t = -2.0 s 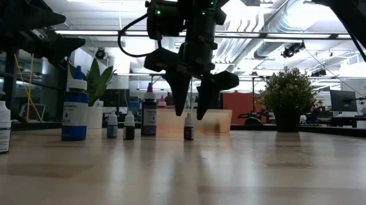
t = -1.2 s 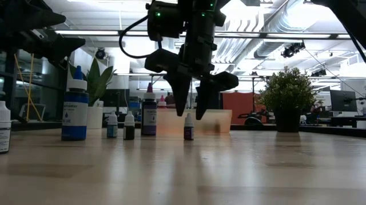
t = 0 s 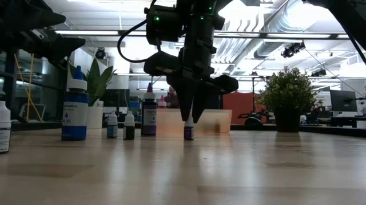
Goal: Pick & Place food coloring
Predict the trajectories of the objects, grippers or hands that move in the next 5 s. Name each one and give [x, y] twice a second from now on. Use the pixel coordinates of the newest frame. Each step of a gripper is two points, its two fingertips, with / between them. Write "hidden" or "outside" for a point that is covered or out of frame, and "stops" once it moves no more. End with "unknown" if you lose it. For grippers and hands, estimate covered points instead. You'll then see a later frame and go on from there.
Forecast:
small purple dropper bottle: [189, 128] [189, 128] [189, 128] [182, 93] [177, 39] [175, 28] [160, 20] [177, 25] [194, 51] [198, 83] [201, 108]
robot's right gripper: [186, 120]/[194, 122] [188, 121]/[192, 121] [189, 121]/[192, 121] [182, 88]/[185, 89] [179, 31]/[181, 32] [178, 21]/[180, 22] [164, 15]/[166, 17] [178, 17]/[180, 17] [196, 48]/[198, 48] [196, 83]/[198, 84] [200, 102]/[202, 102]

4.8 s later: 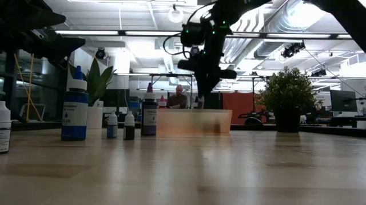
small purple dropper bottle: [201, 102] [202, 115] [204, 122] [204, 124] stops
robot's right gripper: [200, 97]/[202, 97] [199, 110]/[201, 110] [201, 115]/[204, 115] [200, 118]/[203, 118] [199, 118]/[205, 118] [197, 102]/[205, 102] [188, 56]/[195, 58] [170, 2]/[176, 9] outside [169, 21]/[169, 33] [147, 48]/[147, 57]

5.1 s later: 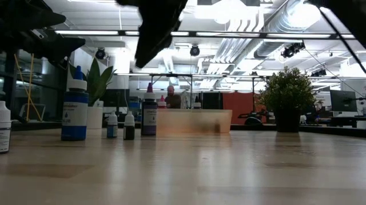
small black dropper bottle: [129, 126] [129, 126] [129, 126] [129, 126] [129, 126] [128, 126] [127, 126] [111, 74] [85, 1] hidden hidden
robot's right gripper: [140, 60]/[140, 67] [138, 96]/[137, 97] [131, 115]/[132, 114] [128, 123]/[131, 122] [127, 122]/[128, 121] [127, 121]/[128, 121] [127, 121]/[128, 121] [116, 84]/[117, 85] outside outside outside

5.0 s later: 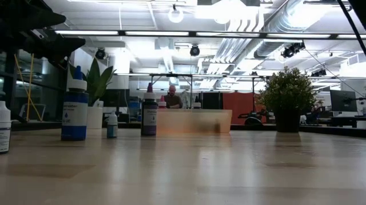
small black dropper bottle: hidden hidden hidden [187, 75] [193, 98] [194, 114] [196, 120] [198, 122] stops
robot's right gripper: outside [154, 7]/[155, 4] [176, 39]/[178, 38] [184, 71]/[186, 71] [192, 88]/[194, 88] [192, 106]/[195, 106] [195, 114]/[197, 114] [195, 115]/[198, 115] [197, 116]/[200, 116] [197, 116]/[201, 116] [198, 121]/[202, 121]

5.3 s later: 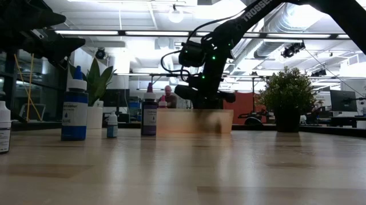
robot's right gripper: [195, 121]/[200, 121] [194, 118]/[202, 118] [190, 99]/[198, 100] [179, 59]/[186, 62] outside outside outside outside outside [2, 41]/[11, 54] outside/[22, 80]

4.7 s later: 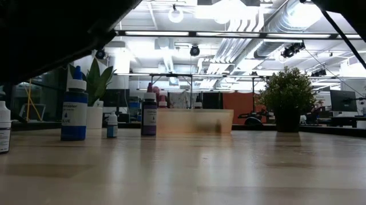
small white-labelled dropper bottle: [2, 129] [2, 129] [2, 129] [2, 129] [2, 129] [1, 129] [1, 129] [2, 111] [54, 62] [120, 6] [158, 43]
robot's right gripper: outside/[10, 77] outside/[19, 78] outside/[25, 90] outside/[20, 109] outside outside/[1, 121] outside/[1, 121] outside outside outside/[121, 1] [155, 40]/[158, 41]

